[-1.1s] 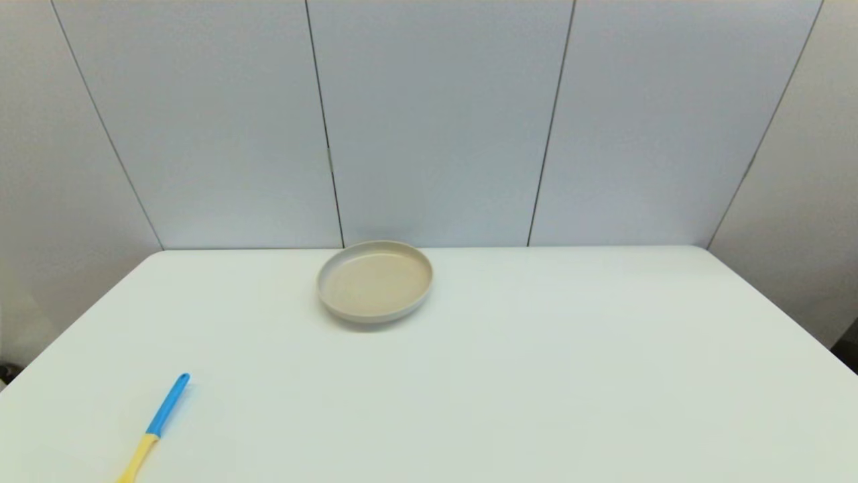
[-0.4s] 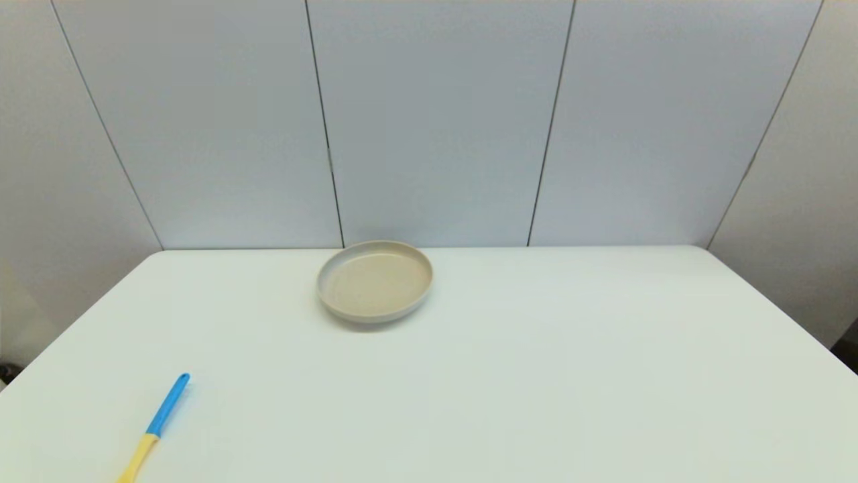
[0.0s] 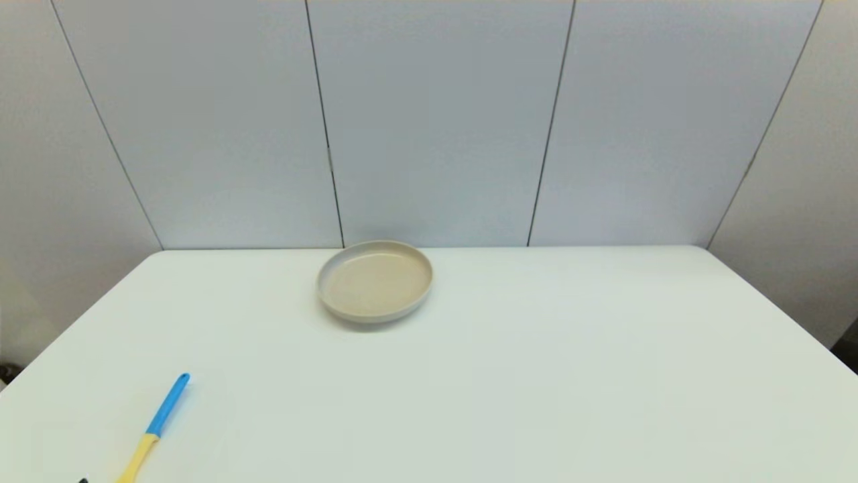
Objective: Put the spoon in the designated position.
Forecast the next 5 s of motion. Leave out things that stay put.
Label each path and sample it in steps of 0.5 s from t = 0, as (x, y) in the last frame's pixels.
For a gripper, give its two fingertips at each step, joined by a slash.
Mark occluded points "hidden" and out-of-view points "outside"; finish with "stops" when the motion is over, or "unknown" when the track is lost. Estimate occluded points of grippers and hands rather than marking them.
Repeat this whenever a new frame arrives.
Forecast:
yellow spoon with blue handle: (146, 445) (146, 445) (146, 445) (146, 445) (146, 445) (146, 445) (146, 445) (146, 445) (147, 426) (147, 401) (194, 354)
robot's left gripper: outside/(82, 482) (47, 366)/(141, 372) (89, 371)/(173, 378) (85, 404)/(168, 417) (73, 422)/(156, 437) (96, 421)/(175, 433) (108, 424)/(185, 436) (121, 424)/(174, 432) (149, 421)/(157, 422) (159, 385)/(167, 386) (216, 280)/(223, 280)

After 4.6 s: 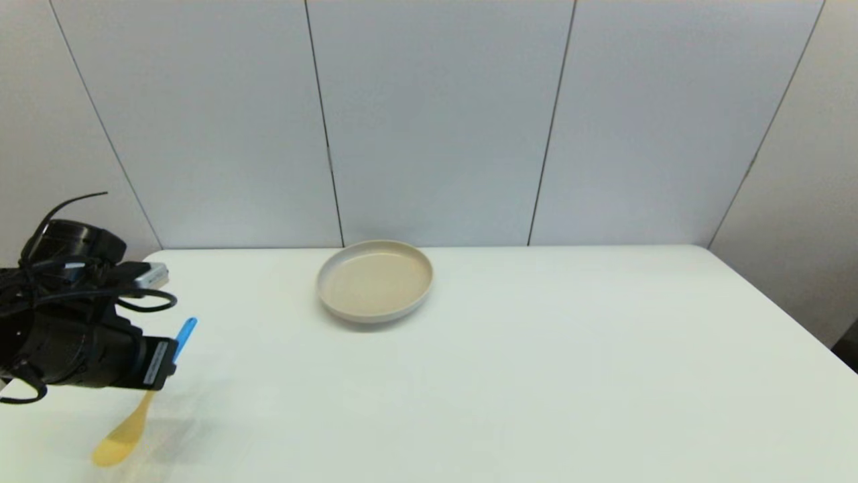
yellow spoon with blue handle: (147, 396) (205, 343) (263, 291) (288, 275) (293, 283) (299, 287) stops
robot's left gripper: (168, 362)/(175, 363) (229, 266)/(235, 267) (284, 243)/(289, 243) (293, 259)/(298, 258) (298, 262)/(304, 262) (285, 264)/(317, 263) (258, 256)/(303, 256) (189, 232)/(253, 239) (61, 356)/(152, 375) outside outside

